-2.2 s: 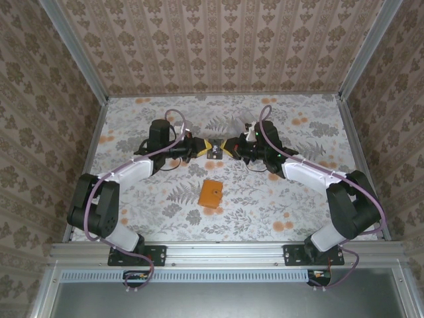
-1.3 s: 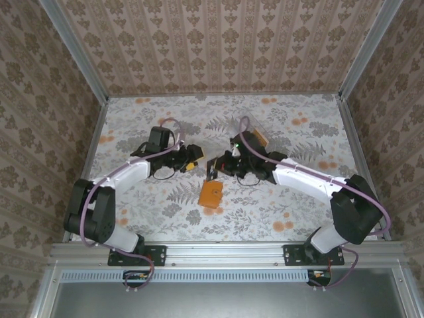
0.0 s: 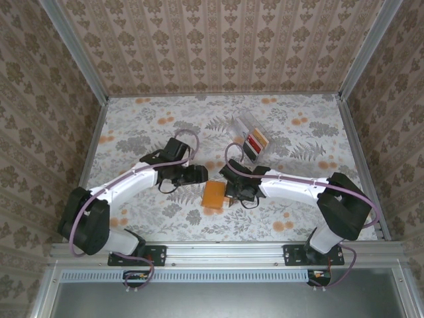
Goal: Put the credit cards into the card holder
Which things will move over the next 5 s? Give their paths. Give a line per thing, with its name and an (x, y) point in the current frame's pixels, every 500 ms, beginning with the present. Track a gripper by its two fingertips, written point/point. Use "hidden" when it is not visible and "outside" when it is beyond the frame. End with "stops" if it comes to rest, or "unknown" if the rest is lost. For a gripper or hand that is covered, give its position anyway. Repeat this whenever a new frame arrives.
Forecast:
black credit card: (232, 198) (236, 197) (237, 194) (238, 193) stops
robot's left gripper: (190, 181)/(205, 178) (199, 184)/(218, 187) (204, 186)/(226, 193) (204, 188)/(225, 195) (203, 185)/(223, 193) (200, 181)/(217, 187) (201, 182)/(222, 189) (202, 185)/(223, 192) (203, 185)/(220, 190) stops
robot's right gripper: (234, 192)/(235, 192) (241, 193)/(241, 193) (243, 192)/(243, 192) (243, 192)/(243, 192) (244, 192)/(244, 192) stops

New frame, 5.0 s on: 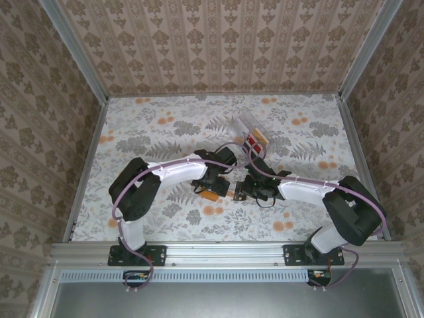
black credit card: (240, 191) (238, 190) (238, 189) (238, 189) (222, 186) (217, 190) (224, 192) (231, 189) stops
orange card holder: (213, 187) (212, 185) (203, 182) (203, 182) (202, 182) (203, 182) (207, 182) stops
robot's left gripper: (201, 185)/(219, 191) (202, 185)/(216, 190) (205, 184)/(211, 186) (202, 177)/(208, 179) (181, 177)/(197, 176) (187, 181)/(202, 179) (196, 186)/(210, 186) (198, 185)/(216, 187) (200, 180)/(221, 185) (198, 181)/(220, 187) (197, 181)/(215, 187)
robot's right gripper: (246, 190)/(247, 190) (245, 189)/(246, 189) (245, 189)/(245, 189) (242, 187)/(243, 187) (224, 180)/(225, 180) (218, 187)/(218, 187) (230, 188)/(230, 188) (236, 186)/(236, 186) stops

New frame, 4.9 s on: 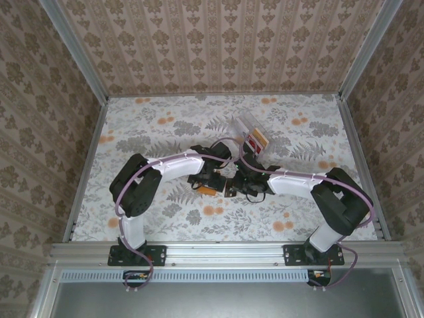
black credit card: (231, 188) (230, 187) (229, 186) (228, 185) (228, 185) (225, 183) (220, 181) (218, 181) (220, 182) (229, 181) (234, 180)
robot's left gripper: (197, 182)/(216, 188) (199, 179)/(213, 183) (199, 179)/(213, 184) (203, 179)/(210, 181) (206, 176)/(206, 176) (203, 174)/(204, 174) (207, 178)/(207, 178) (196, 180)/(201, 178) (196, 179)/(201, 177) (201, 178)/(201, 178) (205, 181)/(205, 181)
robot's right gripper: (237, 186)/(237, 187) (235, 185)/(235, 185) (235, 185)/(235, 185) (235, 184)/(235, 185) (234, 184)/(234, 184) (237, 178)/(237, 178) (226, 175)/(226, 175) (220, 180)/(220, 180) (220, 180)/(220, 180) (231, 170)/(231, 170) (237, 178)/(237, 178)

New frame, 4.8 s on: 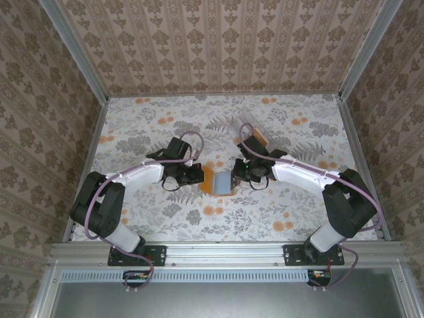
black credit card: (235, 180) (233, 181) (226, 180) (220, 177) (222, 177) (224, 180) (222, 183) (220, 185) stops
robot's left gripper: (203, 180)/(203, 180) (205, 181)/(206, 181) (205, 183)/(205, 183) (204, 185)/(205, 185) (204, 186)/(204, 186) (204, 186)/(204, 186) (204, 186)/(204, 186) (199, 187)/(202, 187) (191, 188)/(198, 186) (189, 184)/(200, 181) (194, 184)/(197, 183)
robot's right gripper: (236, 175)/(236, 175) (235, 178)/(236, 178) (229, 177)/(229, 178) (222, 176)/(222, 176) (224, 173)/(224, 173) (234, 178)/(235, 178) (225, 177)/(225, 177) (224, 183)/(224, 183) (224, 183)/(224, 184) (224, 183)/(224, 183) (219, 182)/(220, 182)

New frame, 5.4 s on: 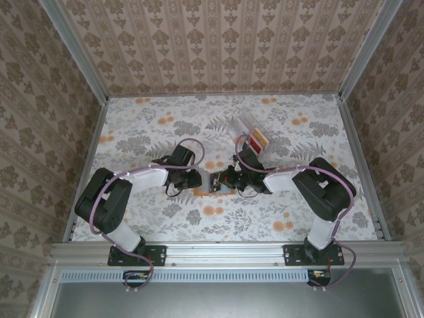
black credit card: (215, 182) (214, 182) (217, 182) (224, 182) (231, 183) (227, 181) (219, 180) (213, 178) (229, 181) (230, 182) (225, 181)
robot's right gripper: (219, 180)/(219, 180) (217, 180)/(217, 180) (219, 181)/(219, 181) (232, 179)/(233, 179) (233, 180)/(234, 180) (230, 178)/(230, 178) (221, 177)/(221, 177) (214, 173)/(214, 173) (234, 177)/(234, 177) (234, 179)/(235, 179) (226, 177)/(226, 177)

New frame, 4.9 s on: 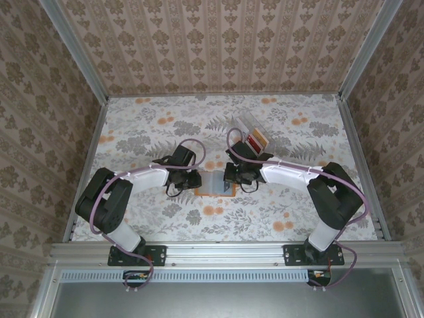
black credit card: (227, 182) (218, 179) (214, 180) (212, 182) (218, 179) (215, 182) (213, 182) (210, 182) (207, 183) (204, 185) (201, 186)
robot's left gripper: (195, 184)/(199, 184) (195, 184)/(199, 184) (195, 184)/(199, 184) (184, 183)/(196, 181) (191, 186)/(196, 185) (192, 185)/(196, 184) (191, 185)/(195, 184) (190, 185)/(194, 184) (184, 185)/(192, 184) stops
robot's right gripper: (229, 177)/(229, 178) (218, 177)/(218, 177) (214, 176)/(214, 176) (215, 179)/(215, 179) (220, 177)/(220, 177) (217, 180)/(218, 180) (215, 179)/(215, 179) (213, 179)/(213, 179) (210, 181)/(210, 181) (207, 182)/(207, 182) (205, 183)/(205, 183)

